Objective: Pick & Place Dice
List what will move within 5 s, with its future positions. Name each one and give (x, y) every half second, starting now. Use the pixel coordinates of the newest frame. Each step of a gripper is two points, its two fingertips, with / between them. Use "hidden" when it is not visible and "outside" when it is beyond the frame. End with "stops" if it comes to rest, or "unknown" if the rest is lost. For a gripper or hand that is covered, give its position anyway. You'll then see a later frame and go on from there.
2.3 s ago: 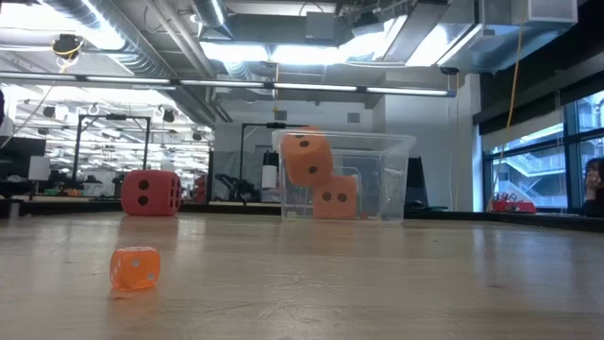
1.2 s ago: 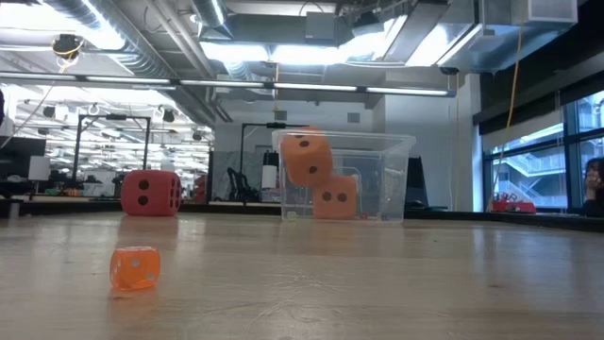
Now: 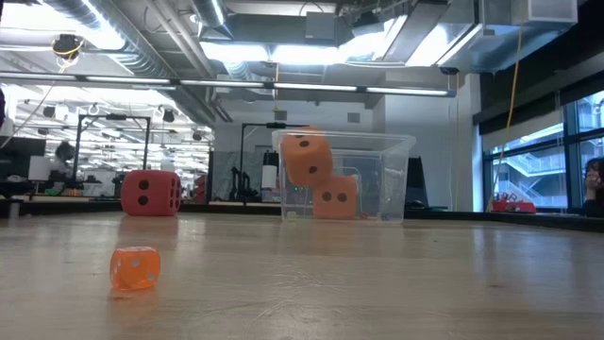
large pink die: hidden hidden hidden hidden (339, 38) (357, 89) (360, 139) (361, 155) stops
robot's right gripper: outside outside outside outside (349, 21)/(357, 28) (366, 70)/(371, 73) (367, 117)/(368, 117) (368, 132)/(368, 132) (380, 136)/(380, 136) (376, 135)/(380, 135) (365, 134)/(384, 135)

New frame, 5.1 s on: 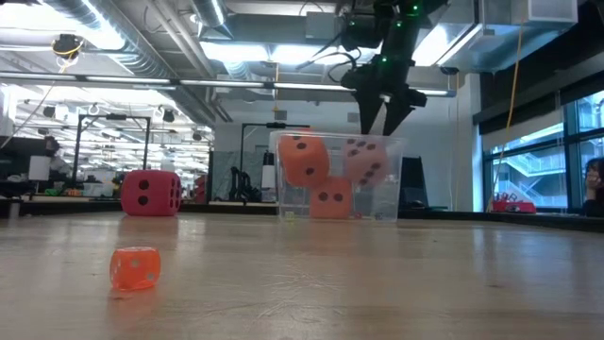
robot's left gripper: outside outside outside outside (155, 47)/outside (133, 177)/outside (142, 265)/(26, 284) (135, 285)/(61, 301) (102, 294)/(96, 295) (188, 81)/(186, 78) outside
robot's right gripper: (364, 133)/(384, 136) (372, 129)/(390, 131) (379, 73)/(396, 83) (396, 13)/(411, 34) outside/(421, 9) outside outside outside outside outside outside

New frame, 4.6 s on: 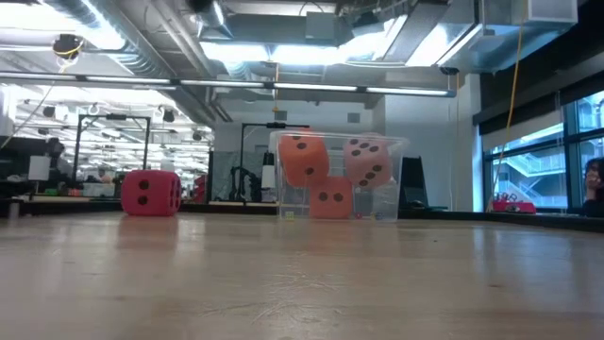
robot's left gripper: (233, 8)/(232, 5) outside outside outside outside outside outside outside outside outside outside

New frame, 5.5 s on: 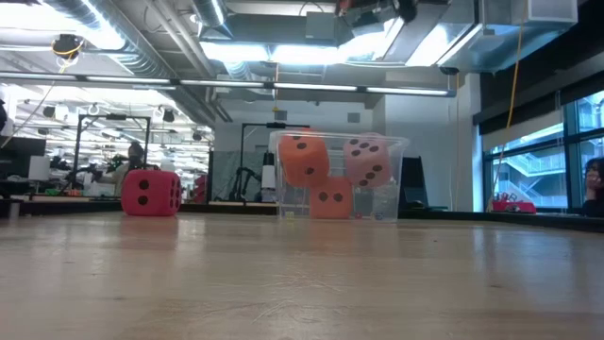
small translucent orange die: (344, 6) (340, 93) (341, 126) (347, 130) (353, 135) (360, 162) (367, 195) (372, 215) stops
robot's left gripper: outside outside outside outside outside outside (205, 15)/(211, 4) (212, 49)/(222, 41) (208, 101)/(214, 98) (172, 131)/(171, 140) (133, 146)/(139, 155)
robot's right gripper: outside/(345, 3) (332, 94)/(336, 96) (337, 128)/(341, 130) (349, 134)/(352, 135) (350, 134)/(357, 137) (346, 133)/(360, 139) (333, 118)/(345, 131) (341, 62)/(352, 77) outside/(389, 7) outside/(394, 13) outside/(395, 14)

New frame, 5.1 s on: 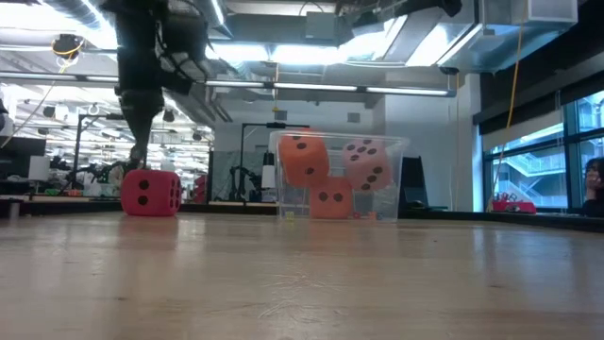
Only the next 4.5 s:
large red die: (151, 193) (151, 193) (151, 193) (152, 192) (156, 190) (156, 190) (157, 191) (169, 170) (216, 102) (277, 70)
robot's left gripper: (137, 139)/(141, 147) (149, 147)/(148, 159) (144, 163)/(140, 176) (149, 171)/(144, 184) (139, 195)/(131, 211) (136, 200)/(133, 206) (139, 198)/(138, 202) (156, 155)/(156, 155) (192, 91)/(192, 91) (255, 40)/(255, 40)

